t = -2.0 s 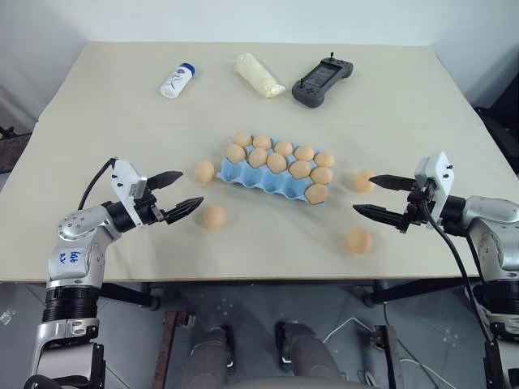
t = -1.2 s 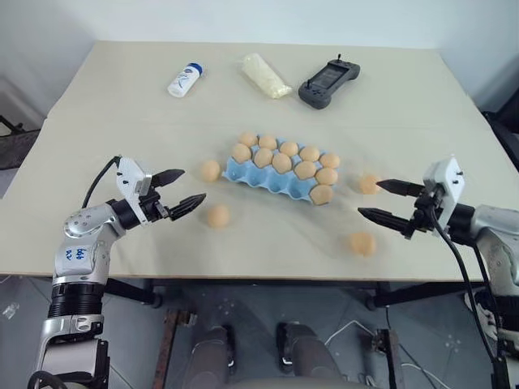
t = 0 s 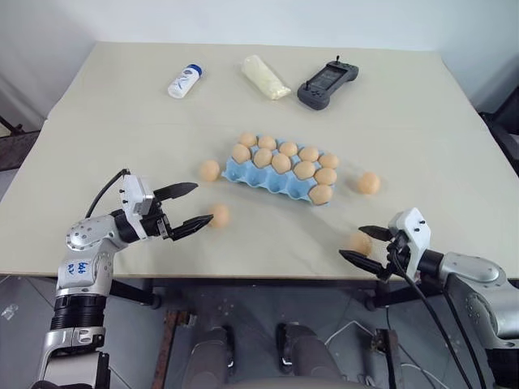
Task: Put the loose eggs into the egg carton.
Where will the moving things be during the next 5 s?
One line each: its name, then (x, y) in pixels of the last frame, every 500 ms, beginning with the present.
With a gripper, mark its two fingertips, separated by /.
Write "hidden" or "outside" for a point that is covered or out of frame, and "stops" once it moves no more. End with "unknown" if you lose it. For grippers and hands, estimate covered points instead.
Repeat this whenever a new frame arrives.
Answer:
brown egg: (361, 242) (354, 218) (307, 173) (303, 177) (300, 182) (298, 186) (299, 186) (297, 185) (295, 185) stops
brown egg: (369, 183) (367, 182) (371, 183) (370, 183) (369, 183) (368, 182) (370, 182) (374, 176) (320, 167) (275, 165) (270, 181)
left gripper: (198, 185)/(213, 216) (196, 181)/(213, 211) (200, 179)/(216, 210) (200, 179)/(216, 210) (200, 179)/(216, 209) (200, 177)/(217, 208) (198, 174)/(215, 206) (195, 178)/(212, 209) (194, 178)/(212, 209) (191, 179)/(210, 210) (185, 185)/(204, 215)
right gripper: (358, 228)/(339, 251) (357, 208)/(339, 222) (311, 162)/(292, 176) (347, 175)/(326, 192) (383, 189)/(360, 208) (414, 196)/(388, 217) (380, 165)/(351, 176) (372, 168)/(357, 173) (316, 157)/(302, 167) (270, 155)/(256, 169) (271, 146)/(250, 173)

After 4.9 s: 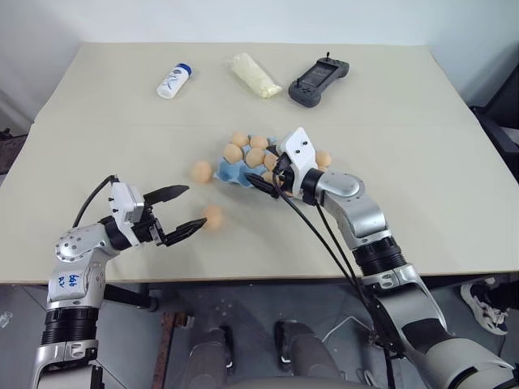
brown egg: (290, 186) (294, 186) (292, 186) (294, 186) (295, 186) (300, 186) stops
brown egg: (212, 216) (213, 217) (212, 216) (214, 217) (216, 216) (221, 216) (229, 165) (267, 158) (256, 173) stops
brown egg: (202, 171) (204, 172) (203, 171) (204, 172) (206, 172) (212, 170) stops
blue egg carton: (272, 169) (276, 169) (273, 169) (275, 169) (277, 169) (282, 169) stops
left gripper: (190, 187)/(207, 219) (168, 175)/(194, 202) (114, 194)/(155, 199) (169, 197)/(207, 205) (202, 193)/(237, 202) (212, 207)/(238, 211) (220, 156)/(242, 161) (259, 147)/(280, 154) (255, 143)/(287, 160) (218, 180)/(248, 196) (184, 178)/(215, 192)
right gripper: (266, 148)/(244, 174) (290, 135)/(272, 168) (318, 167)/(315, 201) (325, 174)/(325, 208) (327, 179)/(329, 214) (326, 182)/(328, 218) (337, 169)/(337, 203) (341, 179)/(339, 213) (343, 179)/(341, 212) (345, 177)/(343, 210) (345, 175)/(342, 207)

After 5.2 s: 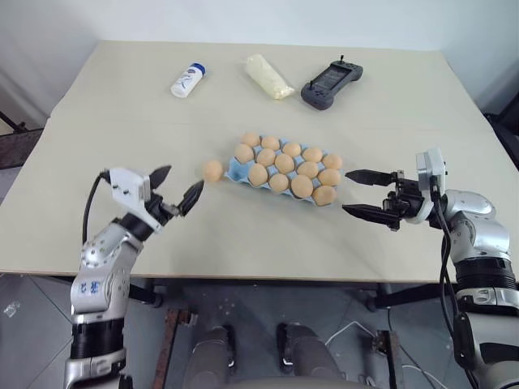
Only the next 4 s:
brown egg: (302, 186) (300, 186) (298, 186) (299, 186) (293, 186) (293, 198) stops
brown egg: (212, 170) (212, 170) (211, 170) (213, 170) (208, 169) (204, 167) (201, 156) (225, 137) (235, 162)
left gripper: (171, 166)/(204, 180) (195, 147)/(225, 160) (205, 156)/(233, 168) (200, 156)/(229, 164) (199, 158)/(221, 166) (195, 162)/(214, 167) (192, 151)/(212, 156) (215, 131)/(236, 139) (230, 145)/(251, 157)

